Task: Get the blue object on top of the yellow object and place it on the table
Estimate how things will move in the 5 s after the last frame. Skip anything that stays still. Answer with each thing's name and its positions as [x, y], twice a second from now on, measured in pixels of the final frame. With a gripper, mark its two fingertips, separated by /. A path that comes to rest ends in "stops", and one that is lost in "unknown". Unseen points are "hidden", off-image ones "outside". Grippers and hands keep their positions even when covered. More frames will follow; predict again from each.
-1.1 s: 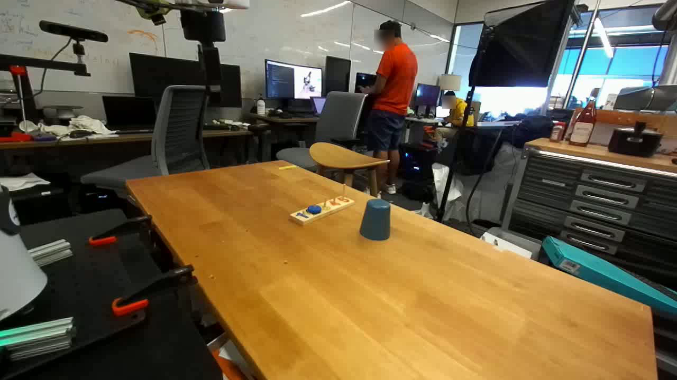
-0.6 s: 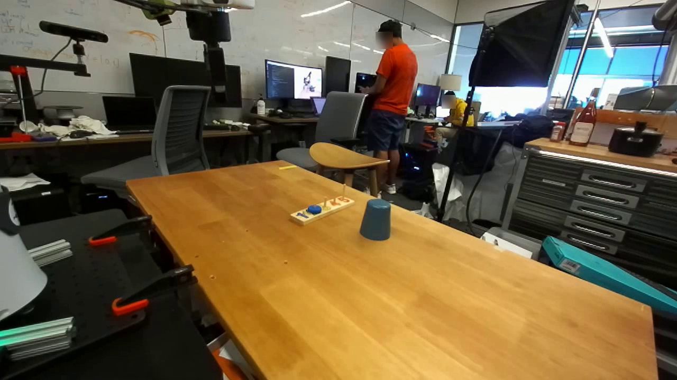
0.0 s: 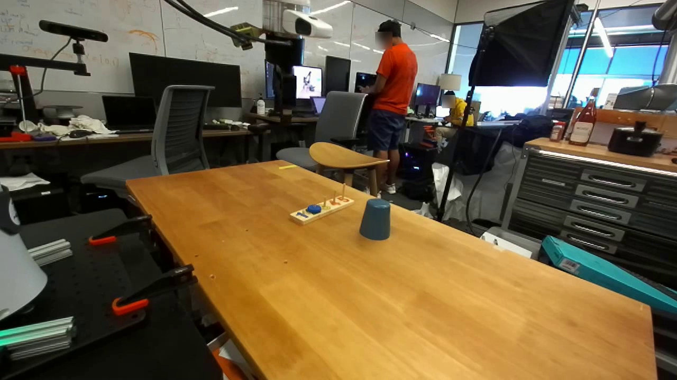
blue disc: [314, 209] [314, 209] [314, 209] [314, 209] [314, 209] [314, 209] [314, 209] [313, 209] [313, 206] [322, 197] [329, 201]
gripper: [286, 125]/[279, 113] [283, 150]/[271, 134] [283, 159]/[268, 143] [309, 172]/[288, 160] [321, 191]/[300, 179] [321, 201]/[300, 189] [322, 206]/[303, 194] [321, 210]/[303, 198] [317, 212]/[308, 206] [325, 204]/[316, 198] [339, 198]/[330, 192]

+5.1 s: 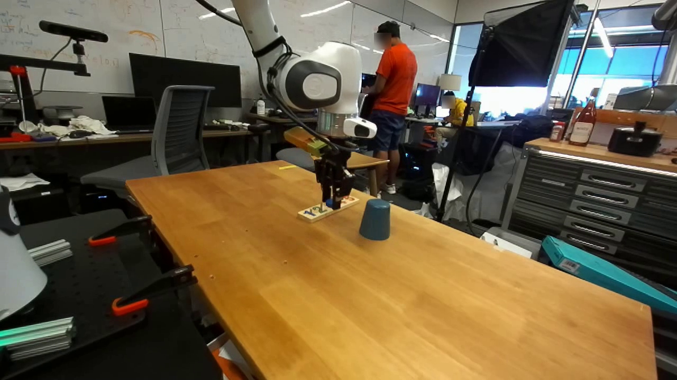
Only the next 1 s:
blue disc: [331, 203] [320, 231] [320, 230]
gripper: [336, 209]/[327, 202] [325, 232]/[314, 222] [332, 180]/[313, 165]

